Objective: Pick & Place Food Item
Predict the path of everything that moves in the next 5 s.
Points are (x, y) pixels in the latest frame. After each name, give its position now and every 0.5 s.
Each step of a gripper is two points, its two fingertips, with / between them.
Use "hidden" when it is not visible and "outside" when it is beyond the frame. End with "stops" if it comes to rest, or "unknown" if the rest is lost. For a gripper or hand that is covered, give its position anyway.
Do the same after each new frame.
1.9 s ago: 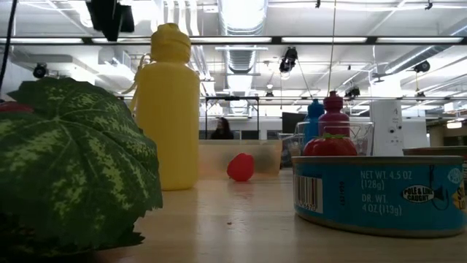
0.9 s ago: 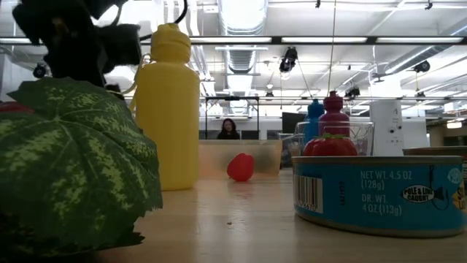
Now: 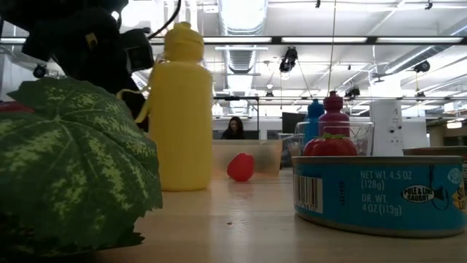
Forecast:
yellow water bottle: (180, 113) (219, 112) (246, 110) (268, 109) stops
robot's left gripper: (152, 131)/(147, 115) (188, 135)/(183, 119) (234, 130)/(229, 112) (209, 115)/(204, 96) (192, 33)/(192, 11) (166, 2)/outside (147, 10)/outside (148, 11)/outside (145, 19)/outside stops
robot's right gripper: outside outside outside outside outside outside outside outside outside outside/(258, 12) outside/(254, 14)

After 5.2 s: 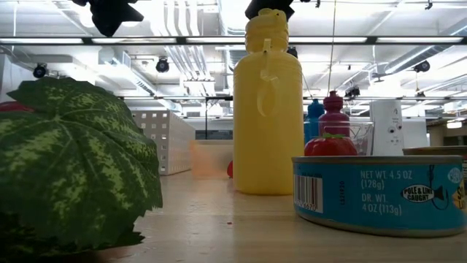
yellow water bottle: (268, 109) (266, 109) (265, 109) (266, 97) (267, 73) (258, 29) (263, 31) (278, 64) (290, 93) (296, 104) (292, 105)
robot's right gripper: outside/(255, 15) (265, 12)/(258, 23) (263, 14)/(259, 20) (262, 11)/(259, 17) outside outside outside (279, 26)/(280, 28) (285, 59)/(287, 60) (289, 70)/(290, 71) (294, 71)/(296, 71)

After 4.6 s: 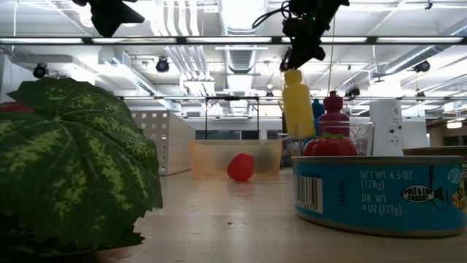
yellow water bottle: (297, 106) (291, 104) (290, 113) (291, 127) (292, 134) (293, 135) stops
robot's left gripper: (144, 21)/(137, 2) (144, 21)/(137, 2) (144, 20)/(137, 3) (144, 20)/(137, 3) (144, 21)/(137, 2) (144, 21)/(137, 2) (144, 20)/(138, 3) (144, 21)/(137, 2) (144, 22)/(137, 1) (147, 25)/(142, 8) (173, 32)/(170, 17)
robot's right gripper: (289, 70)/(290, 71) (292, 70)/(293, 71) (284, 72)/(286, 73) (281, 87)/(282, 88) (281, 93)/(282, 94) (282, 97)/(284, 98) (282, 97)/(286, 99) (285, 86)/(289, 88) (289, 31)/(290, 33) outside outside

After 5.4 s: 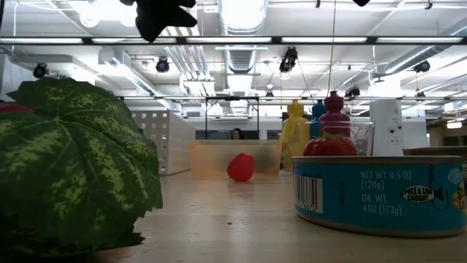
blue tuna can: (379, 195) (379, 195) (379, 195) (379, 195) (379, 195) (329, 189) (262, 180) (234, 176) (232, 175) (235, 175) (238, 174)
robot's left gripper: (195, 23)/(192, 5) outside outside outside outside outside outside outside outside outside outside
robot's right gripper: outside outside (367, 22)/(367, 22) (343, 52)/(343, 52) (341, 124)/(341, 124) (302, 158)/(302, 158) (242, 157)/(242, 157) (233, 157)/(233, 157) (234, 153)/(234, 153) (246, 155)/(246, 155) (252, 159)/(252, 159)

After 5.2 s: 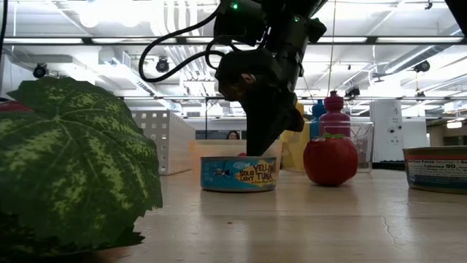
blue tuna can: (239, 174) (239, 172) (241, 172) (242, 174) (243, 172) (259, 155) (266, 151) (264, 151) (261, 152) stops
red tomato: (331, 161) (331, 161) (331, 161) (331, 161) (331, 161) (362, 161) (358, 161) (350, 161) stops
robot's right gripper: (253, 160)/(253, 160) (252, 151)/(252, 151) (255, 152)/(255, 152) (258, 156)/(258, 156) (267, 164)/(267, 164) (282, 171)/(282, 171) (286, 176)/(286, 176) (288, 176)/(288, 176) (281, 136)/(281, 136) (278, 77)/(278, 77) (290, 21)/(290, 21)

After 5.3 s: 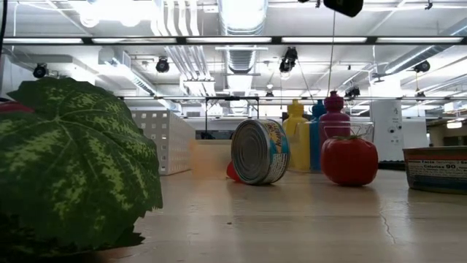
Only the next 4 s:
robot's left gripper: outside outside outside outside (235, 15)/outside (237, 38)/(225, 27) (245, 41)/(237, 32) (247, 30)/(232, 20) (249, 65)/(236, 63)

